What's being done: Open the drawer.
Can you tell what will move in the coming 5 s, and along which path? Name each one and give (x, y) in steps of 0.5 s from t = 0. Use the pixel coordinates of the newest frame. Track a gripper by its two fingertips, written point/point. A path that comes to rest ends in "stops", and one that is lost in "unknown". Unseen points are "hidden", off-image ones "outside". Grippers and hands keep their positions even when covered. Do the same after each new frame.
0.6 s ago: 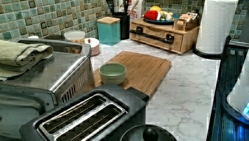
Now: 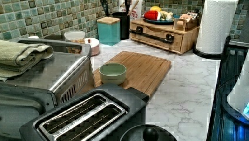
black robot gripper: outside outside outside (131, 20)/(141, 17) (135, 23)/(147, 17) (136, 36)/(145, 28) (137, 42)/(146, 34) (137, 38)/(146, 30) (140, 36)/(150, 29) (139, 37)/(150, 30) (136, 40)/(147, 33)

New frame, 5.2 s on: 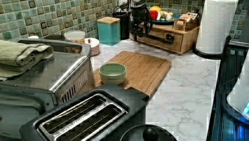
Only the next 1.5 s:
black robot gripper: (136, 41)/(147, 34) (142, 48)/(151, 40) (142, 52)/(151, 44) (138, 53)/(148, 46)

